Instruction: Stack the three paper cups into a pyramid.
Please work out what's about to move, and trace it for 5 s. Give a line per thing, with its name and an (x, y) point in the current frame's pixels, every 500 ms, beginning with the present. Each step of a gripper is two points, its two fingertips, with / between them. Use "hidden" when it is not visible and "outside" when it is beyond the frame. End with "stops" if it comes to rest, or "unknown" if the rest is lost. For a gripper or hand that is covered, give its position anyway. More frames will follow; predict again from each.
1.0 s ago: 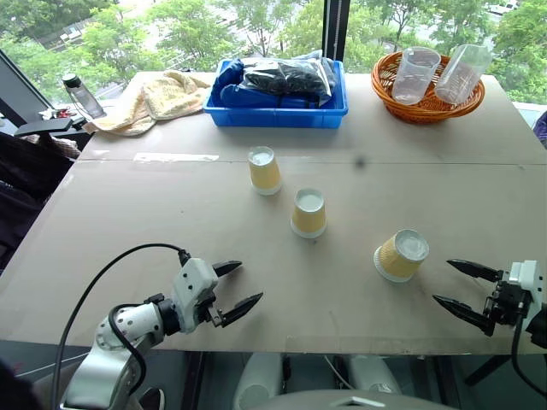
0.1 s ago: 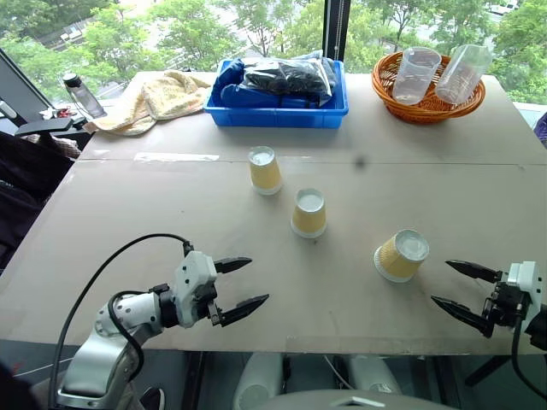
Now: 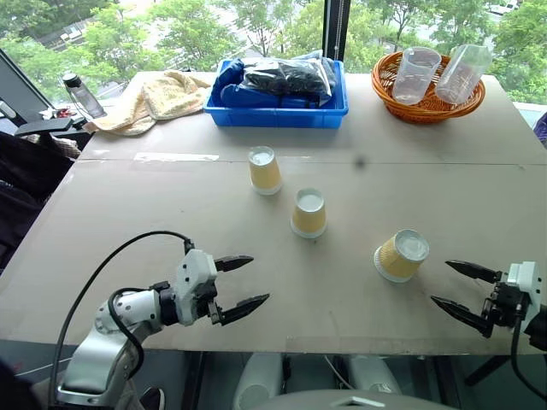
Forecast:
yellow paper cup: (401, 255) (401, 255) (401, 255) (402, 253) (384, 235) (378, 237) (378, 239) (378, 239) (384, 241) (390, 244) (391, 244)
yellow paper cup: (309, 214) (309, 214) (309, 214) (309, 214) (309, 214) (309, 214) (309, 214) (309, 210) (336, 226) (347, 238) (349, 240)
left gripper: (254, 258)/(270, 294) (273, 240)/(273, 291) (277, 233)/(276, 286) (271, 243)/(270, 297) (266, 241)/(266, 293) (271, 225)/(279, 270) (289, 191)/(315, 219) (305, 187)/(322, 208) (337, 203)/(350, 229) (348, 215)/(362, 254) (322, 201)/(340, 241)
right gripper: (444, 261)/(430, 296) (424, 237)/(404, 272) (412, 225)/(391, 260) (415, 231)/(394, 254) (396, 216)/(375, 243) (405, 219)/(386, 258) (443, 225)/(428, 270) (440, 221)/(424, 266) (444, 217)/(428, 261) (447, 224)/(432, 268) (449, 223)/(434, 266)

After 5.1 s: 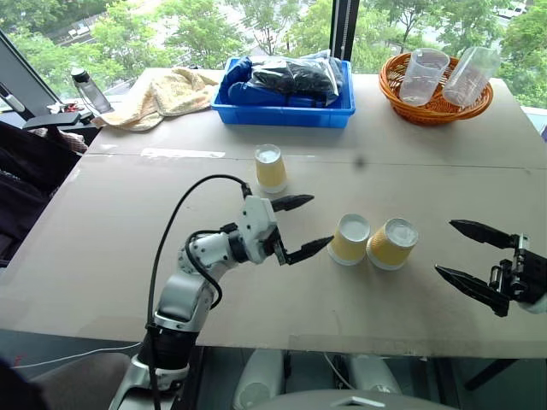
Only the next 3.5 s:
yellow paper cup: (271, 169) (271, 169) (271, 169) (273, 169) (316, 176) (396, 195) (392, 216) (390, 217)
left gripper: (315, 196)/(334, 237) (275, 165)/(301, 191) (256, 151)/(284, 168) (262, 148)/(289, 162) (312, 152)/(331, 174) (403, 163)/(414, 201) (404, 186)/(409, 226) (404, 186)/(409, 233)
right gripper: (449, 222)/(434, 266) (444, 216)/(430, 259) (439, 211)/(425, 255) (436, 209)/(421, 253) (443, 212)/(428, 255) (461, 225)/(443, 265) stops

